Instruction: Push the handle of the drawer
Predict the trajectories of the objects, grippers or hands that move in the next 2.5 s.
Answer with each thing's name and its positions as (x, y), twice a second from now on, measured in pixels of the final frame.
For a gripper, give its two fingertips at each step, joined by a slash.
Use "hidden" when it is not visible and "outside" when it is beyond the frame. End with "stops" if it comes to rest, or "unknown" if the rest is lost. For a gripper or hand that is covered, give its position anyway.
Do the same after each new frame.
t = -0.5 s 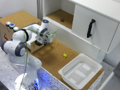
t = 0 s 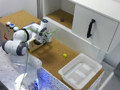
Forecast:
wooden drawer with black handle: (33, 39) (30, 37) (28, 35) (27, 34) stops
gripper: (45, 40)/(44, 39) (42, 38)/(41, 37) (39, 36)/(38, 35) (37, 35)/(36, 34) (38, 35)/(34, 32) (37, 31)/(32, 27)

